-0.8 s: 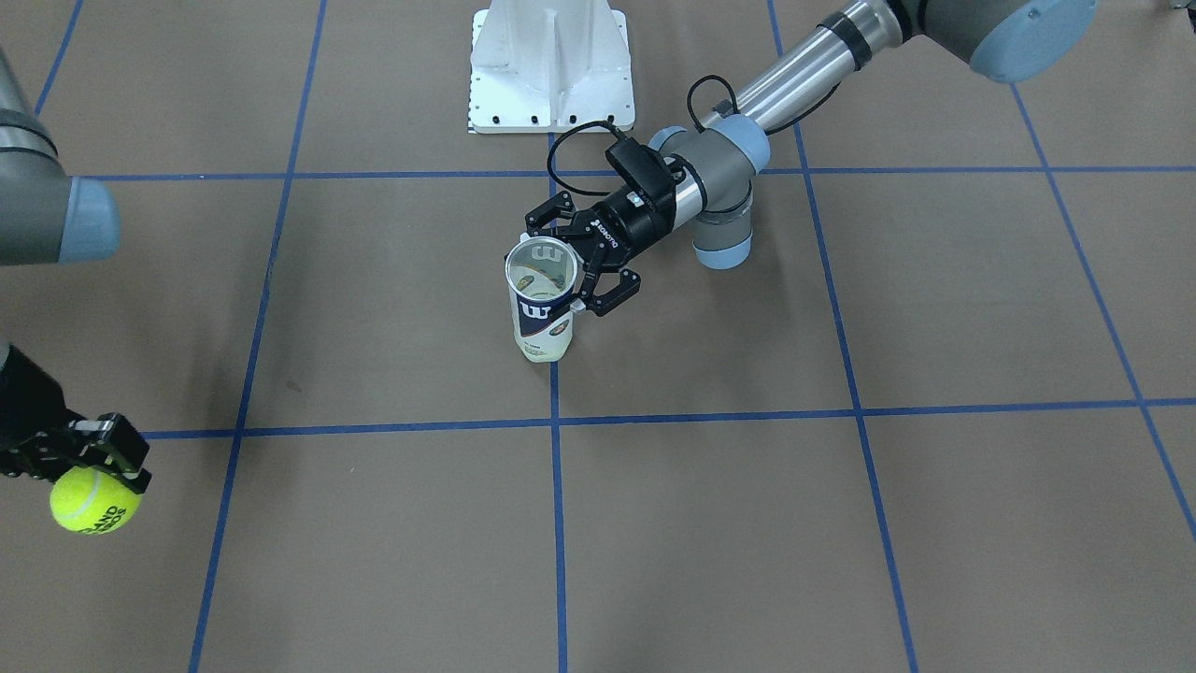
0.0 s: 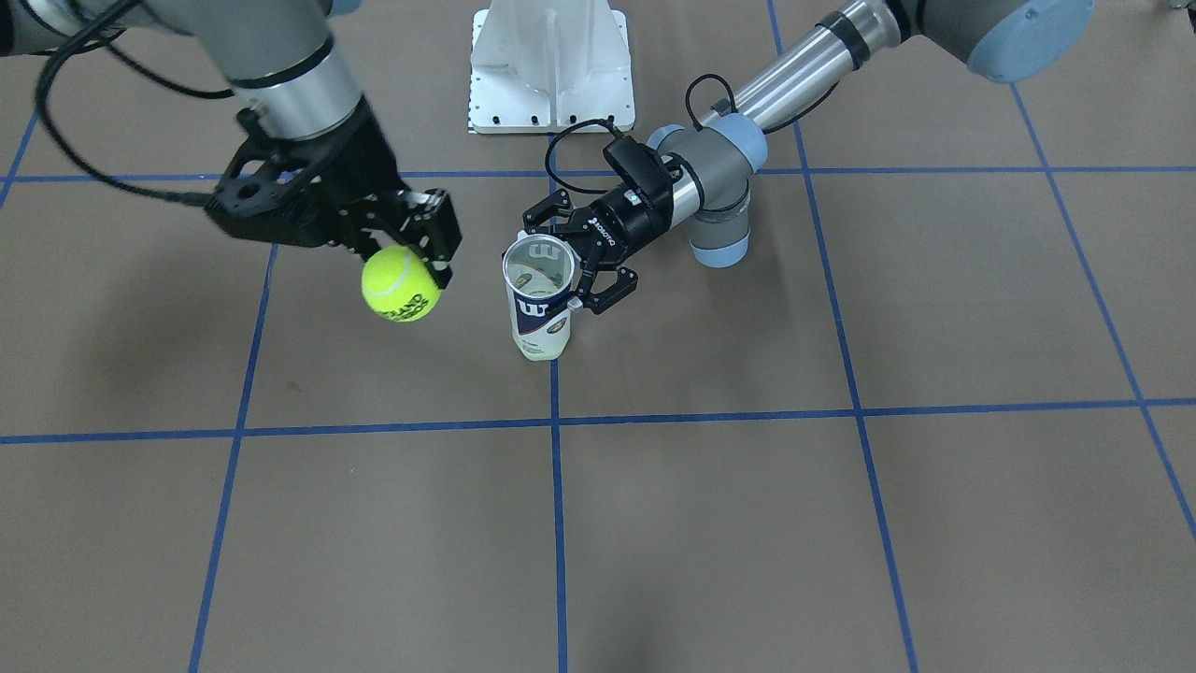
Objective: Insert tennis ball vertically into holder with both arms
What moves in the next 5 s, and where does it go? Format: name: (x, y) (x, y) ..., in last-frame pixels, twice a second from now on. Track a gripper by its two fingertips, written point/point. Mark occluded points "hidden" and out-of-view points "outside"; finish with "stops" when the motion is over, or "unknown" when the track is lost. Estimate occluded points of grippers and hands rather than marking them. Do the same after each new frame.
yellow tennis ball: (400, 284) (456, 286) (512, 287) (538, 289) (538, 292) (538, 294) (536, 289) (532, 282) stops
Wilson tennis ball can: (540, 297) (539, 297) (539, 297) (538, 297) (537, 295) (537, 294) (535, 287) (532, 280) stops
robot's left gripper: (543, 312)/(504, 262) (542, 311)/(502, 262) (541, 311)/(501, 261) (540, 311)/(500, 261) (540, 308)/(501, 258) (540, 305)/(500, 254) (539, 304)/(500, 253) (530, 279)/(487, 221) (524, 258)/(478, 194) (551, 217)/(497, 152) (737, 276)/(665, 220)
robot's right gripper: (442, 284)/(388, 276) (555, 213)/(500, 204) (576, 205)/(497, 193) (575, 205)/(495, 194) (527, 227)/(441, 219) (320, 295)/(221, 293) (15, 352)/outside outside outside outside outside

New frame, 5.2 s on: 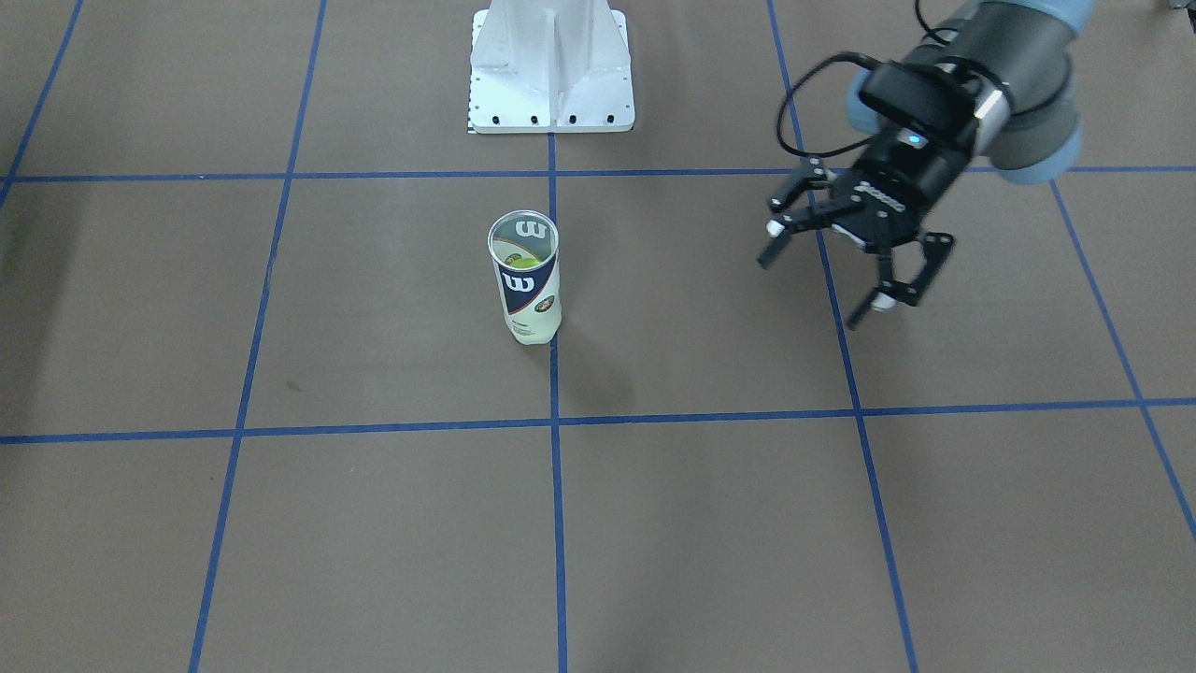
robot's left gripper: (869, 327)/(787, 271) (1168, 364)/(1071, 307) outside outside outside outside outside outside stops

